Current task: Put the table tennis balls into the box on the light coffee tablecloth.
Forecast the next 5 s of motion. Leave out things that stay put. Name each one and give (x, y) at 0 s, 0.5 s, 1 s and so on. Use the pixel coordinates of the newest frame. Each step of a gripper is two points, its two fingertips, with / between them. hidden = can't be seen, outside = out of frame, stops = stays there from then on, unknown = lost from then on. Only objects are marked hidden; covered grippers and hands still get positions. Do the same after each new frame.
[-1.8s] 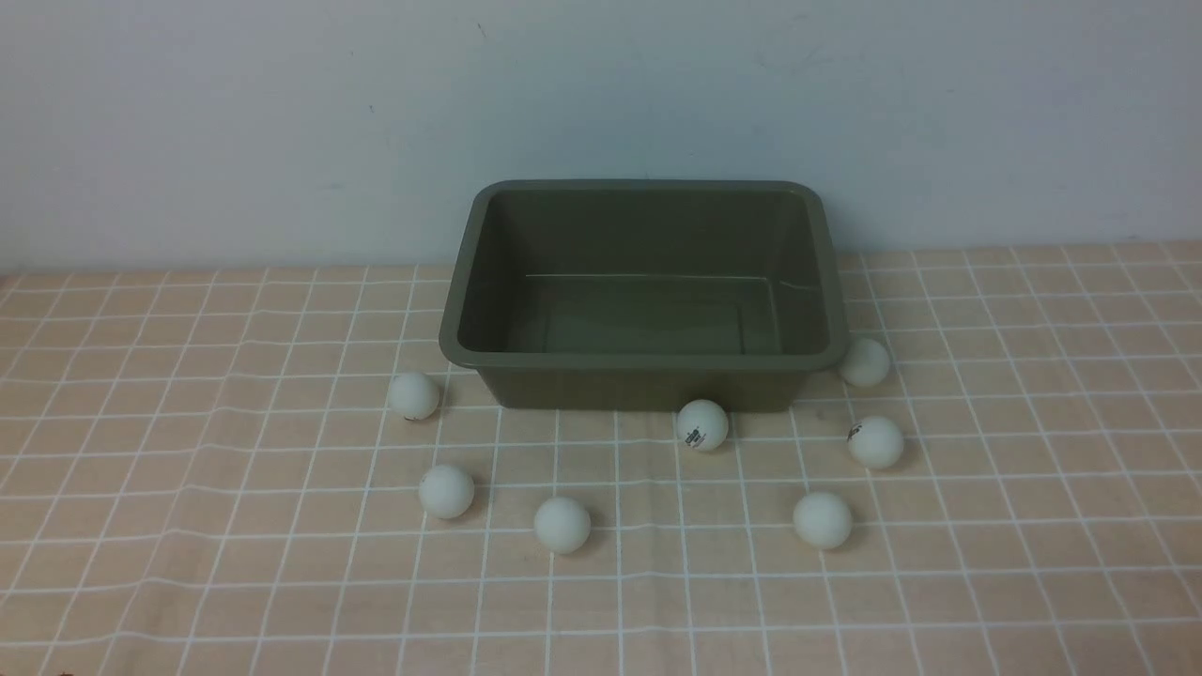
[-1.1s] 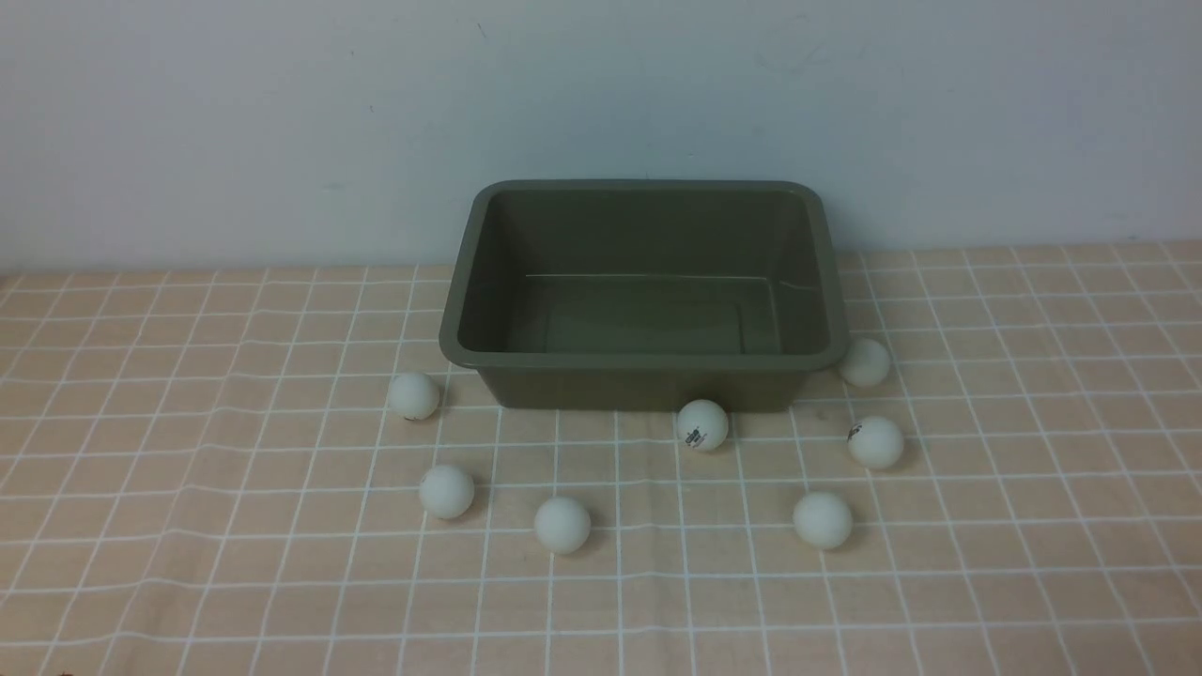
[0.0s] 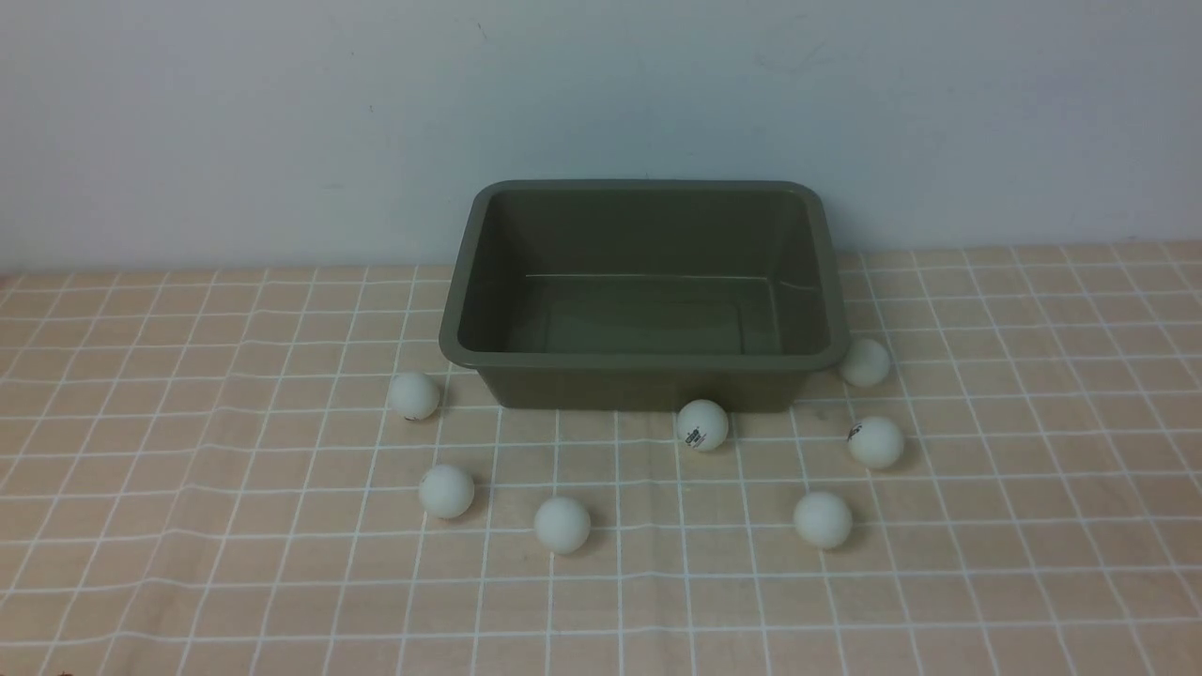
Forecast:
robot's left gripper: outside outside (34, 646)/(73, 640) outside/(25, 575) (58, 504)/(115, 520) (187, 390)/(244, 418) (285, 333)/(323, 367) (357, 333)/(388, 362) (389, 376)/(417, 401) (402, 388)/(422, 409) (414, 248)/(437, 269)

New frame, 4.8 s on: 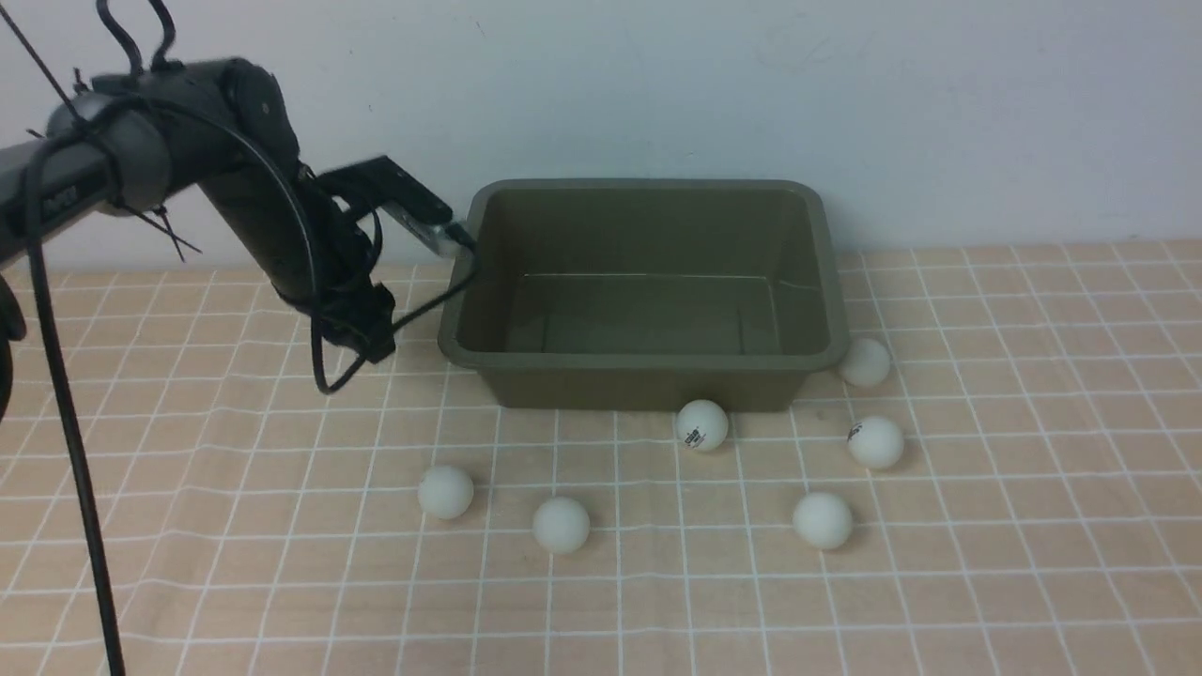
white table tennis ball: hidden (533, 253) (524, 355) (527, 340) (530, 329) stops
white table tennis ball: (445, 492) (445, 492) (445, 492) (445, 492) (445, 492) (445, 492) (445, 492) (481, 403) (527, 292) (566, 275) (597, 280)
robot's left gripper: (359, 325)/(382, 348) (525, 260)/(542, 285) (463, 130)/(497, 167) outside (301, 269)/(332, 286) (379, 448)/(411, 483) (414, 465)/(447, 497) (445, 474)/(471, 497) (496, 318)/(523, 343) (561, 249)/(591, 275) (491, 115)/(519, 126)

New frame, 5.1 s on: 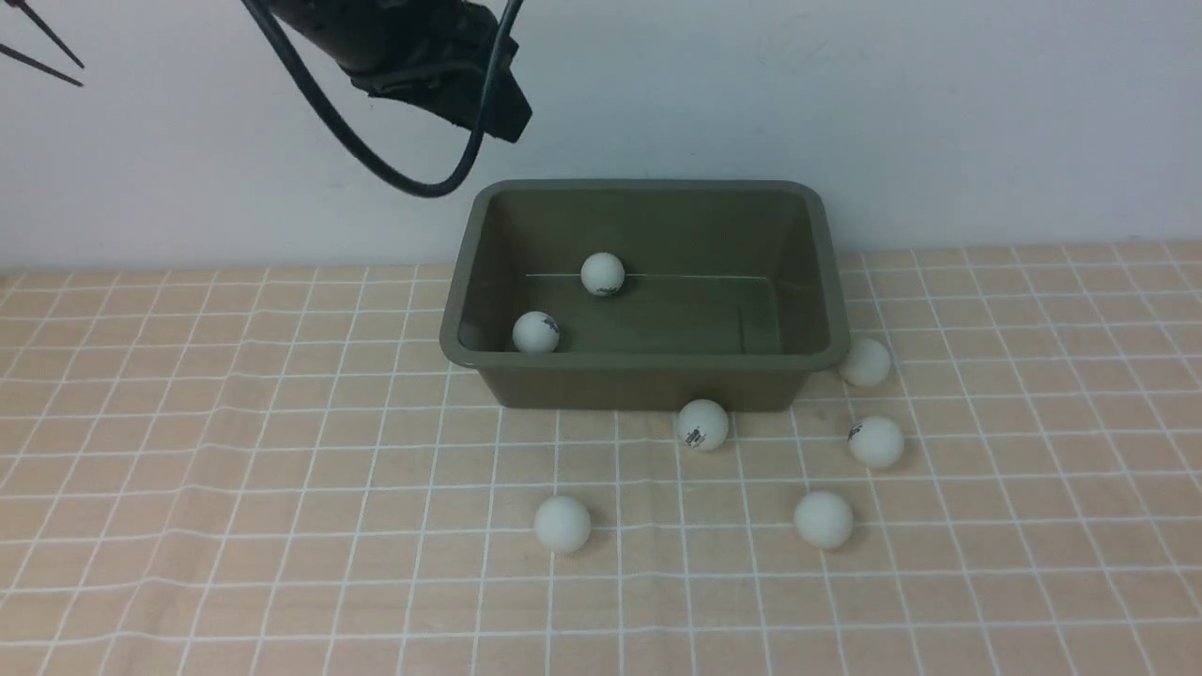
white table tennis ball: (562, 524) hidden hidden hidden hidden hidden hidden (590, 351) (609, 321) (629, 309) (653, 304)
robot's left gripper: (490, 120)/(517, 128) (431, 382)/(456, 399) (568, 502)/(593, 542) (581, 504)/(610, 548) (536, 490)/(560, 524) (636, 285)/(665, 321) (551, 233)/(582, 265) (446, 49)/(498, 89) (305, 155)/(363, 196) (372, 377)/(418, 420) (374, 359)/(421, 402)
robot's right gripper: outside outside outside outside outside outside outside outside (1192, 667)/outside (1065, 406)/(1104, 373) (925, 406)/(955, 384)

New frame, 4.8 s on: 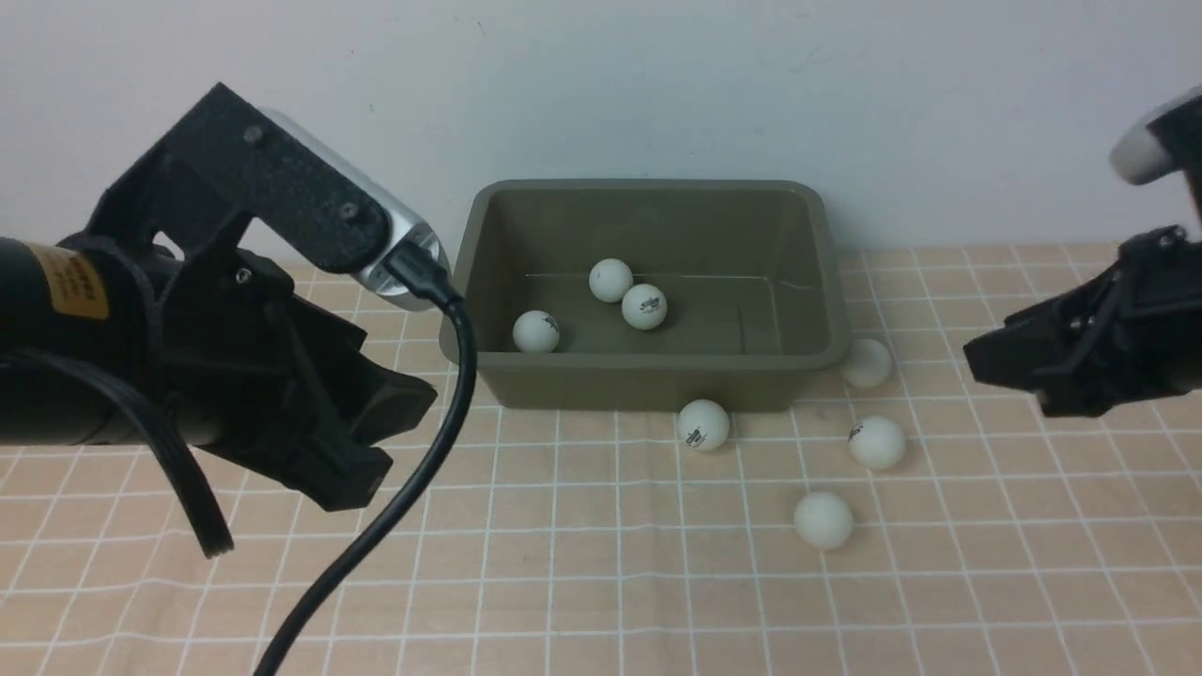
white table tennis ball: (644, 306) (667, 300) (682, 293) stops
white table tennis ball: (875, 441) (875, 441) (875, 441) (875, 441) hidden hidden (920, 347) (821, 265) (778, 270) (756, 302) (757, 300)
robot's left gripper: (369, 358)/(416, 401) (376, 361)/(423, 404) (386, 365)/(434, 406) (386, 365)/(434, 406) (386, 365)/(434, 406) (386, 365)/(434, 406) (386, 365)/(434, 406) (386, 364)/(434, 405) (386, 364)/(434, 406) (386, 364)/(434, 405) (389, 338)/(439, 378)
robot's right gripper: (976, 361)/(1008, 343) (894, 368)/(935, 350) (897, 387)/(934, 369) (886, 431)/(917, 410) (861, 453)/(890, 434) (847, 434)/(877, 417) (893, 381)/(926, 363) (819, 267)/(850, 247) (744, 237)/(795, 218) (838, 102)/(901, 67) (914, 183)/(984, 149)

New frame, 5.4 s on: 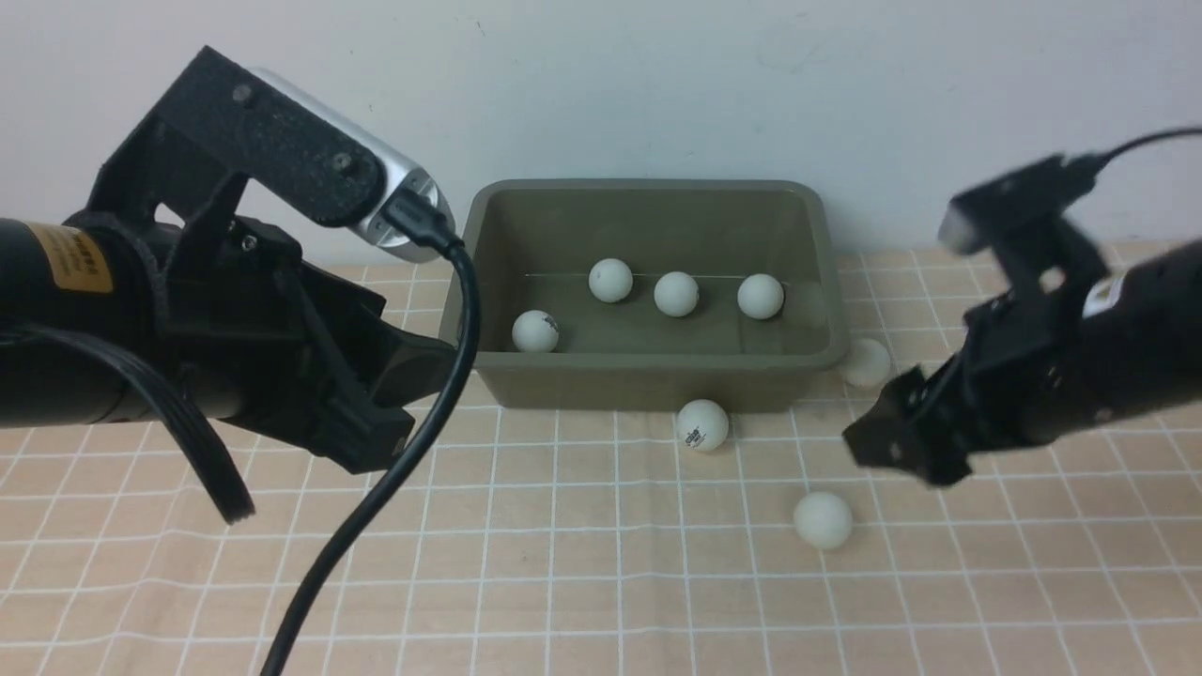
white table tennis ball: (761, 297) (759, 310) (755, 327) (751, 320) stops
white table tennis ball: (823, 520) (823, 520) (823, 520) hidden hidden (827, 312) (746, 253) hidden (674, 370) (659, 368) (664, 366)
robot's left gripper: (390, 325)/(441, 365) (390, 326)/(441, 366) (390, 328)/(440, 368) (390, 328)/(440, 368) (390, 326)/(441, 366) (391, 325)/(441, 365) (390, 324)/(441, 365) (390, 335)/(439, 375) (390, 339)/(438, 381) (389, 345)/(437, 388) (384, 379)/(430, 423)
robot's right gripper: (859, 446)/(924, 412) (818, 507)/(878, 477) (798, 501)/(856, 472) (796, 531)/(851, 504) (823, 515)/(861, 495) (803, 280)/(845, 264) (725, 258)/(763, 246) (815, 199)/(872, 169) (981, 243)/(1024, 210) (944, 286)/(974, 250) (903, 356)/(932, 328)

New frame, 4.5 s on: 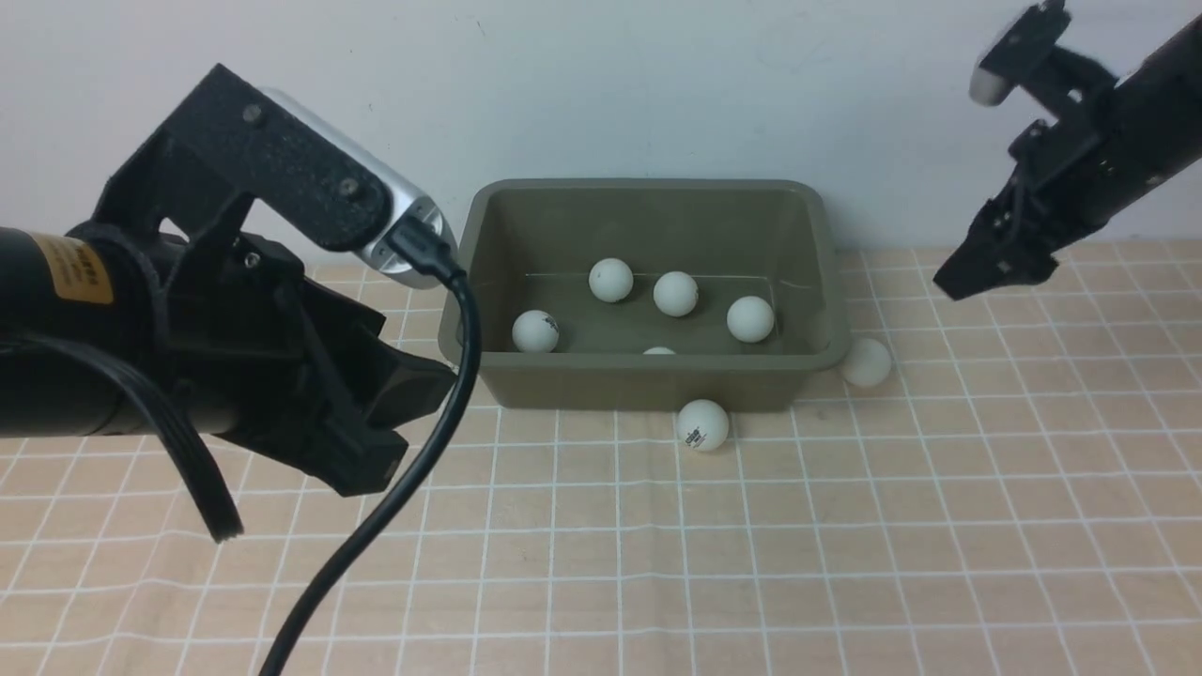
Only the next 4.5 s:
white table tennis ball: (864, 362) (864, 362) (864, 362) (864, 362) hidden (839, 197) (752, 296) (714, 332) (709, 324) (704, 317)
robot's left gripper: (389, 345)/(437, 388) (384, 379)/(430, 423) (384, 380)/(430, 424) (384, 380)/(430, 424) (384, 380)/(430, 424) (384, 380)/(430, 424) (393, 407)/(439, 451) (521, 442)/(565, 471) (605, 333)/(644, 347) (498, 318)/(532, 353)
robot's right gripper: (944, 286)/(974, 250) (903, 356)/(932, 328) (886, 342)/(914, 313) (849, 372)/(876, 343) (892, 323)/(919, 304) (742, 172)/(767, 162) (704, 246)/(749, 223) outside outside outside

